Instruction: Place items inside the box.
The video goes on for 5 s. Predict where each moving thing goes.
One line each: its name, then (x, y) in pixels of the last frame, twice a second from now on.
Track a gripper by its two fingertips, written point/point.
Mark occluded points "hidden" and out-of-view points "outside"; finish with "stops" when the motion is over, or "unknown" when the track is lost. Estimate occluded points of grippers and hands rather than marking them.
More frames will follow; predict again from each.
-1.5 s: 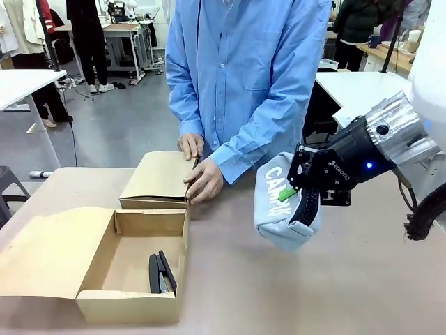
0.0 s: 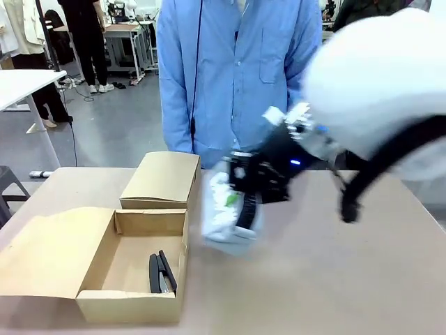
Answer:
light blue zippered pencil case: (231, 208) (198, 224) (165, 240) (145, 251) (148, 255) (150, 256) (149, 254) stops
robot's right gripper: (237, 206)/(235, 204) (153, 212)/(150, 212) (148, 235)/(146, 235) (147, 240)/(145, 239) (153, 250)/(150, 250) (167, 252)/(141, 248) (172, 253)/(135, 245) (169, 246)/(130, 236) (169, 210)/(132, 188) (235, 195)/(210, 157) (251, 214)/(226, 178)

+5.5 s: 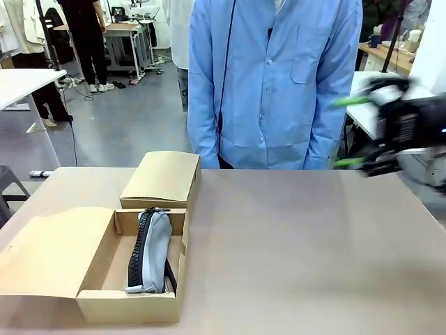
robot's left gripper: outside outside outside outside outside outside outside outside outside outside/(0, 231) (13, 271)/(29, 245)
robot's right gripper: (326, 160)/(328, 107) outside outside outside stops

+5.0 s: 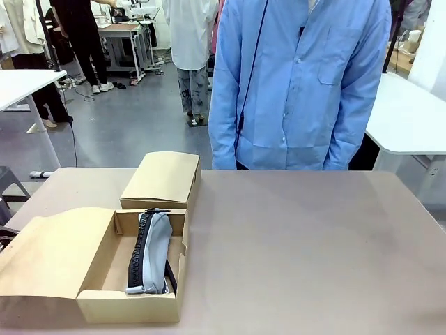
brown cardboard box with hinged lid: (98, 262) (101, 255) (104, 248) (123, 250) (129, 251) (132, 255) (135, 259) stops
robot's left gripper: (13, 271)/(29, 245) (23, 246)/(44, 219) (22, 207)/(47, 180) (73, 199)/(96, 173) (85, 204)/(105, 179) (122, 202)/(132, 175) (143, 223)/(151, 196) (148, 228)/(154, 201) (148, 233)/(156, 204) (133, 223)/(143, 199) (90, 196)/(105, 188)

